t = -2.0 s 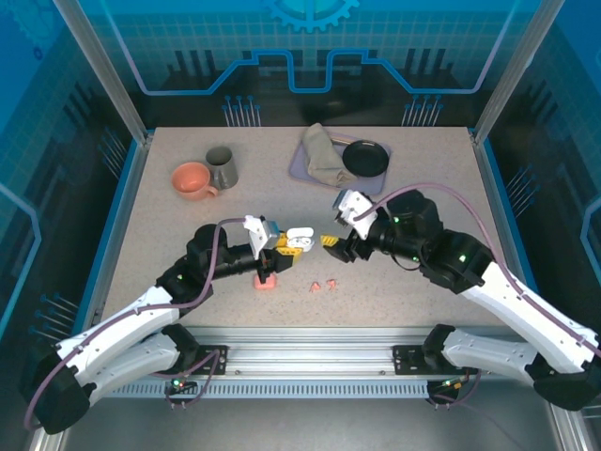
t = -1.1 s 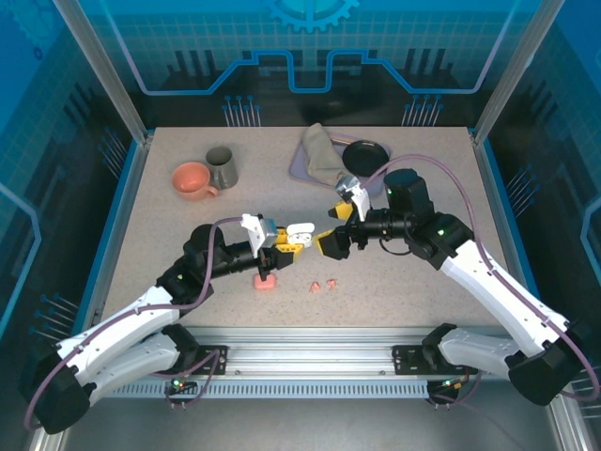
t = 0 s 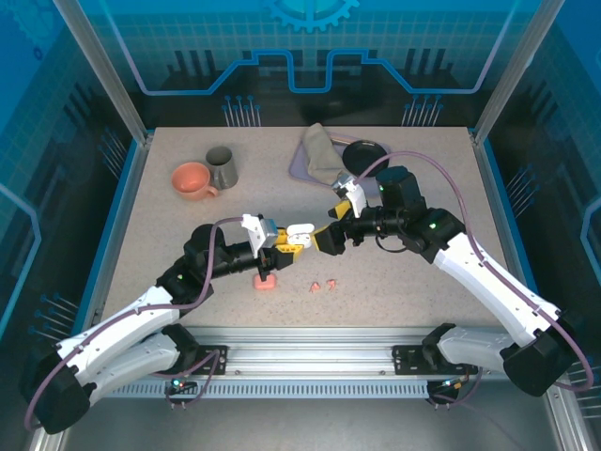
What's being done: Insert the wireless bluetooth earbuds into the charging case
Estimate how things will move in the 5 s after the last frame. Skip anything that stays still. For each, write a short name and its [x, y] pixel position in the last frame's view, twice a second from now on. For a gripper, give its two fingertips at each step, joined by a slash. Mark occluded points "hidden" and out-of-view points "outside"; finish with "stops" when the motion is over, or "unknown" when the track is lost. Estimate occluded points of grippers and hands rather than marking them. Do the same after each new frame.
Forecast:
robot's right gripper: [313, 236]/[330, 215] [314, 236]/[333, 215] [318, 236]/[337, 214] [309, 237]/[326, 216] [310, 239]/[328, 218] [310, 239]/[328, 219] [309, 238]/[326, 218] [313, 233]/[325, 213] [303, 241]/[310, 223] [304, 245]/[308, 230] [305, 246]/[309, 230]

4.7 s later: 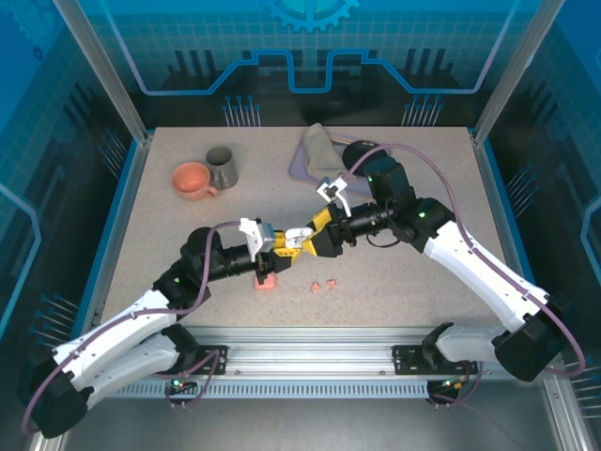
white charging case: [299, 238] [299, 241] [300, 244] [300, 249] [300, 251] [301, 250] [302, 249] [309, 246] [313, 246] [317, 248] [320, 248]
robot's left gripper: [297, 242]/[300, 249] [298, 241]/[301, 248] [298, 243]/[301, 250] [298, 247]/[300, 254] [299, 250]/[300, 257] [299, 249]/[301, 257] [301, 249]/[302, 257] [300, 243]/[304, 263] [275, 222]/[292, 254] [245, 216]/[275, 240] [242, 219]/[272, 242]
robot's right gripper: [304, 245]/[308, 230] [306, 248]/[310, 231] [323, 247]/[329, 223] [316, 270]/[314, 242] [310, 263]/[309, 243] [307, 261]/[307, 245] [308, 259]/[307, 247] [315, 252]/[316, 242] [319, 250]/[322, 244] [318, 253]/[323, 251] [320, 251]/[326, 251]

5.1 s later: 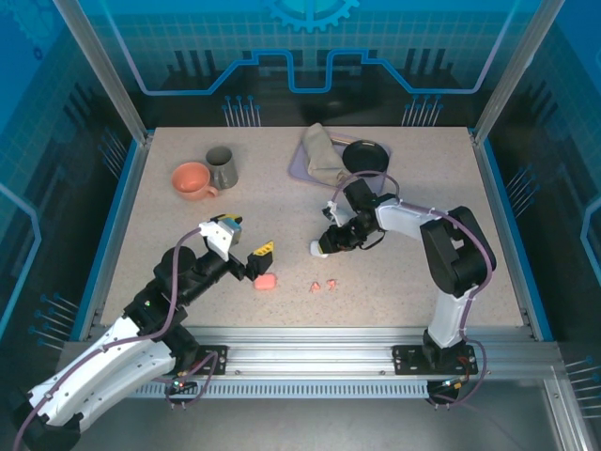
robot's left gripper: [242, 219]/[272, 242] [243, 220]/[273, 243] [240, 220]/[272, 234] [221, 230]/[252, 223] [211, 248]/[241, 236] [197, 262]/[223, 242] [200, 268]/[215, 242] stops
robot's right gripper: [321, 251]/[327, 251] [322, 251]/[332, 250] [330, 241]/[344, 236] [341, 248]/[362, 229] [325, 266]/[338, 234] [284, 285]/[283, 252] [271, 290]/[269, 262] [270, 293]/[268, 269] [271, 292]/[269, 273] stops

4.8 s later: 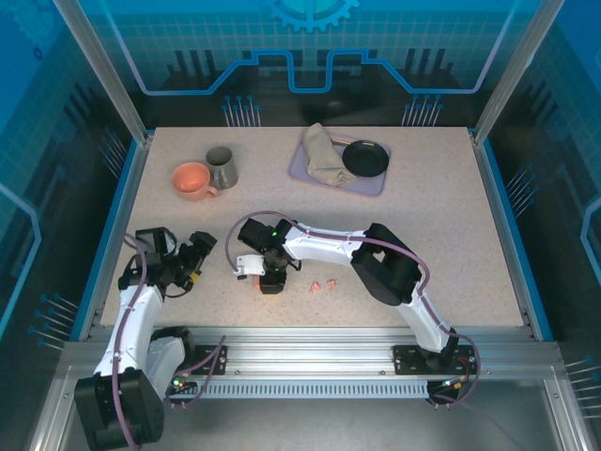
pink charging case: [264, 281] [275, 269] [287, 255] [294, 241] [294, 242] [296, 243] [299, 244] [302, 245] stops
robot's left gripper: [199, 270]/[214, 244] [206, 267]/[219, 242] [242, 252]/[253, 233] [270, 242]/[281, 232] [286, 241]/[295, 236] [293, 243]/[297, 241] [291, 234]/[294, 236] [298, 243]/[300, 250] [301, 245]/[303, 252] [301, 245]/[303, 254] [300, 241]/[304, 257]
robot's right gripper: [269, 289]/[268, 276] [276, 286]/[276, 273] [290, 261]/[292, 248] [297, 246]/[300, 232] [296, 247]/[299, 234] [299, 249]/[302, 235] [317, 242]/[324, 216] [319, 255]/[320, 233] [312, 255]/[312, 243] stops

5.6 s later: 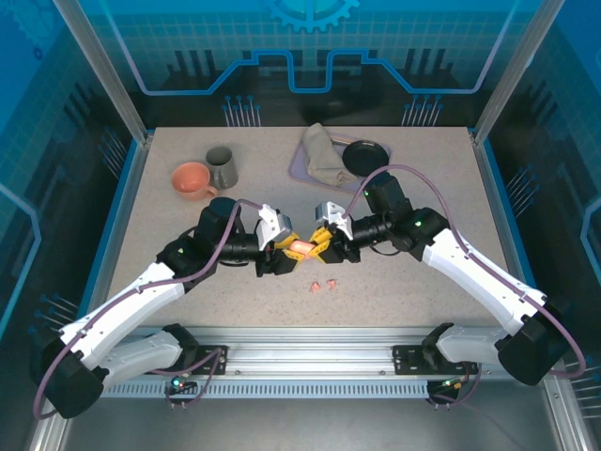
pink charging case: [302, 249] [302, 249] [303, 249] [303, 249] [301, 247] [299, 246] [294, 247] [284, 252] stops
robot's left gripper: [301, 243]/[304, 258] [302, 249]/[304, 255] [302, 249]/[304, 256] [302, 250]/[304, 256] [301, 248]/[303, 255] [301, 249]/[303, 256] [292, 250]/[294, 257] [282, 255]/[284, 262] stops
robot's right gripper: [312, 253]/[311, 246] [313, 254]/[313, 239] [312, 255]/[313, 233] [309, 255]/[311, 235] [311, 250]/[314, 231] [322, 237]/[327, 218] [340, 231]/[350, 216] [332, 248]/[343, 241] [317, 274]/[327, 268] [313, 282]/[322, 277] [312, 285]/[321, 280]

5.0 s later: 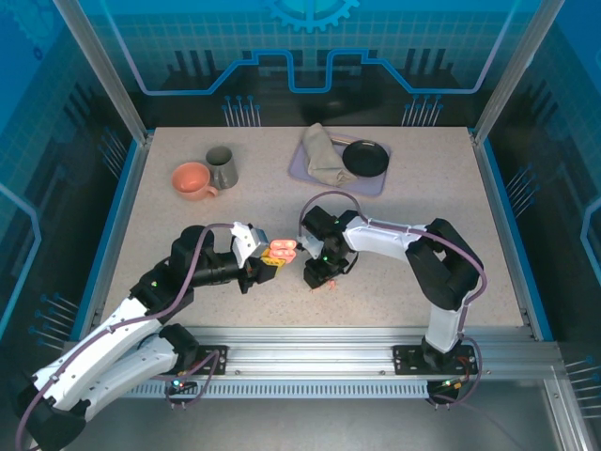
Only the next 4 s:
pink charging case: [283, 251] [281, 252] [281, 252] [280, 252] [282, 250] [286, 247] [290, 244] stops
pink earbud: [315, 287] hidden hidden hidden hidden hidden [319, 235] [309, 235] [291, 236]
robot's left gripper: [281, 254]/[284, 261] [280, 255]/[283, 262] [279, 256]/[282, 262] [278, 255]/[281, 262] [278, 255]/[281, 262] [282, 255]/[285, 261] [288, 248]/[291, 254] [292, 245]/[295, 251] [291, 244]/[294, 251]
robot's right gripper: [312, 285]/[321, 280] [312, 288]/[320, 283] [312, 289]/[319, 284] [312, 288]/[318, 284] [315, 283]/[320, 280] [321, 256]/[326, 253] [328, 234]/[332, 228] [308, 241]/[312, 233] [295, 239]/[298, 231]

